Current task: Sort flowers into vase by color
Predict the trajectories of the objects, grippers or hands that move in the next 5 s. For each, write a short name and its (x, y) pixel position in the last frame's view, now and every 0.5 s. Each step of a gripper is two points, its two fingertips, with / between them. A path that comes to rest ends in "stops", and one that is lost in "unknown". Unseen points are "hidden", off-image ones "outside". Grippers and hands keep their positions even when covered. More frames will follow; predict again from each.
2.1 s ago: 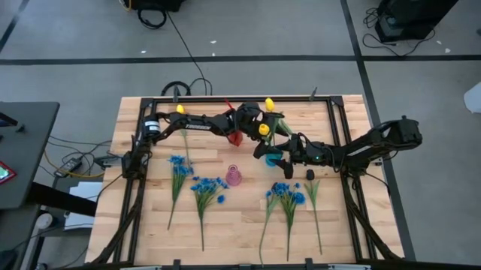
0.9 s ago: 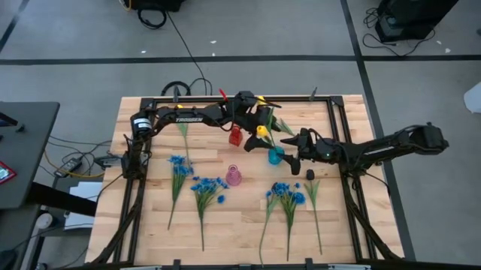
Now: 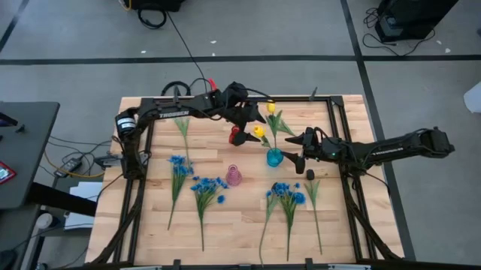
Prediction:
robot's left gripper: (265, 124)/(260, 142) (253, 116)/(250, 135) (225, 129)/(229, 146) (197, 120)/(211, 131) (192, 128)/(208, 136) (185, 124)/(201, 125) (175, 125)/(192, 125) (178, 125)/(194, 126) (182, 125)/(189, 125) (186, 123)/(191, 123) (190, 121)/(194, 121)
robot's right gripper: (280, 152)/(285, 139) (283, 149)/(289, 137) (284, 154)/(290, 140) (276, 161)/(279, 146) (274, 164)/(276, 148) (270, 161)/(271, 145) (270, 165)/(271, 149) stops

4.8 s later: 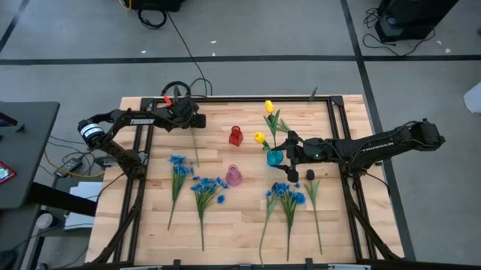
yellow tulip: (192, 127) (192, 127) (192, 127) (193, 126) (196, 123) (198, 120) (210, 99) (228, 102) (241, 123) (252, 148) (271, 159)
robot's left gripper: (189, 120)/(194, 120) (189, 121)/(194, 121) (188, 121)/(193, 121) (191, 121)/(196, 121) (194, 122)/(194, 122) (202, 113)/(202, 113) (211, 94)/(212, 94) (232, 98)/(233, 99) (235, 126)/(235, 127) (251, 150)/(251, 150) (277, 164)/(277, 165)
robot's right gripper: (271, 166)/(271, 150) (270, 165)/(271, 149) (270, 165)/(271, 149) (270, 165)/(271, 150) (270, 165)/(271, 150) (274, 166)/(275, 151) (281, 160)/(282, 145) (286, 166)/(285, 151) (290, 172)/(287, 156) (286, 176)/(282, 158) (275, 180)/(272, 164)

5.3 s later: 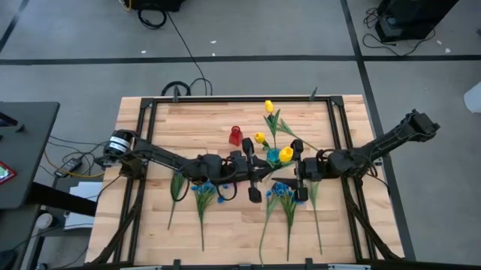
yellow tulip: (265, 146) (265, 146) (265, 146) (265, 146) (265, 146) (265, 143) (266, 140) stops
yellow tulip: (278, 164) (280, 166) (282, 168) (294, 157) (298, 152) (298, 154) (298, 152) (300, 149) (299, 147) (298, 146) (295, 145)
robot's left gripper: (279, 163)/(280, 164) (280, 165)/(281, 166) (280, 162)/(281, 172) (271, 168)/(274, 181) (271, 167)/(274, 178) (271, 153)/(270, 164) (260, 149)/(258, 159) (267, 143)/(264, 153) (267, 136)/(267, 146) (267, 143)/(267, 152) (268, 146)/(267, 156)
robot's right gripper: (271, 178)/(271, 162) (270, 171)/(270, 166) (271, 169)/(271, 167) (288, 158)/(288, 156) (289, 158)/(289, 156) (289, 159)/(289, 157) (289, 156)/(289, 154) (290, 149)/(290, 147) (289, 150)/(289, 148) stops

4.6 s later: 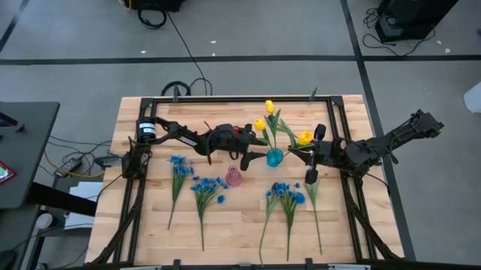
blue glass vase: (274, 157) (274, 157) (275, 157) (277, 157) (278, 157) (278, 157) (279, 157) (283, 158) (291, 163) stops
yellow tulip: (273, 125) (273, 125) (273, 125) (276, 126) (277, 127) (277, 127) (275, 127) (279, 132) (295, 132) stops
yellow tulip: (266, 137) (266, 137) (267, 137) (270, 138) (271, 138) (271, 138) (271, 139) (281, 137) (292, 136) stops
yellow tulip: (298, 146) (295, 145) (294, 144) (292, 143) (290, 142) (289, 142) (279, 146) (277, 149) (281, 152) (285, 153) (285, 153)
robot's left gripper: (267, 144)/(267, 154) (268, 147)/(268, 157) (267, 146)/(268, 161) (274, 148)/(274, 163) (274, 149)/(276, 167) (276, 148)/(278, 166) (281, 148)/(284, 166) stops
robot's right gripper: (288, 148)/(288, 146) (286, 148)/(286, 146) (286, 147)/(286, 145) (283, 145)/(284, 143) (283, 145)/(284, 143) (282, 144)/(283, 142) (275, 149)/(276, 147) (278, 153)/(278, 151) (278, 157)/(279, 152) (277, 157)/(279, 150) (276, 155)/(278, 148)

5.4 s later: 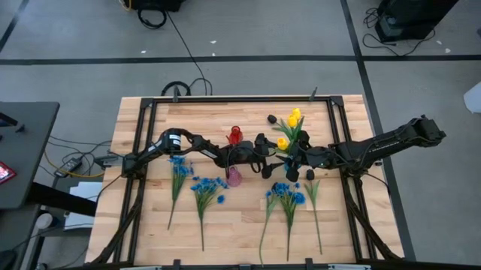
yellow tulip: (286, 151) (286, 150) (286, 148) (286, 147) (286, 145) stops
robot's left gripper: (281, 146)/(284, 163) (281, 146)/(284, 163) (280, 146)/(284, 163) (279, 145)/(283, 161) (280, 143)/(283, 160) (273, 136)/(276, 154) (258, 127)/(261, 148) (234, 133)/(240, 154) (230, 157)/(233, 180) (214, 159)/(214, 183) (207, 154)/(208, 177)
robot's right gripper: (276, 155)/(278, 148) (276, 156)/(280, 147) (280, 157)/(284, 145) (284, 160)/(287, 146) (291, 159)/(294, 145) (301, 165)/(301, 150) (303, 164)/(304, 151) (303, 179)/(306, 170) (306, 193)/(312, 184) (310, 211)/(318, 206) (313, 214)/(318, 211)

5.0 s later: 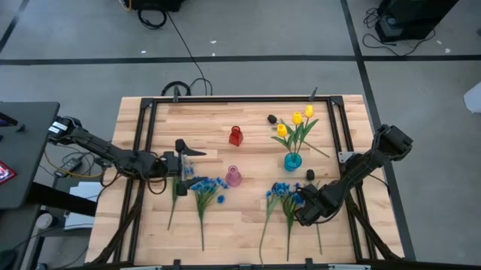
yellow tulip: (286, 142) (286, 142) (283, 133) stops
black tulip: (314, 204) (311, 201) (307, 193) (291, 179) (257, 159) (240, 154) (234, 151) (235, 152) (236, 153) (237, 155) (238, 159)
pink glass vase: (234, 175) (234, 175) (234, 175) (234, 175) (234, 175) (234, 175) (234, 176) (235, 176) (239, 175) (242, 175) (245, 176)
robot's left gripper: (207, 154)/(208, 177) (210, 165)/(208, 187) (207, 156)/(209, 177) (207, 156)/(209, 177) (212, 161)/(215, 180) (222, 162)/(225, 180) (231, 161)/(236, 179) (234, 165)/(237, 178) (237, 165)/(240, 175) (242, 164)/(245, 182) (249, 165)/(252, 183)
robot's right gripper: (313, 214)/(318, 211) (314, 212)/(315, 211) (313, 198)/(313, 198) (294, 192)/(294, 192) (250, 162)/(250, 160) (232, 155)/(233, 154) (232, 158)/(232, 156) (236, 159)/(236, 158) (239, 163)/(239, 162) (239, 163)/(239, 162) (241, 168)/(242, 167)

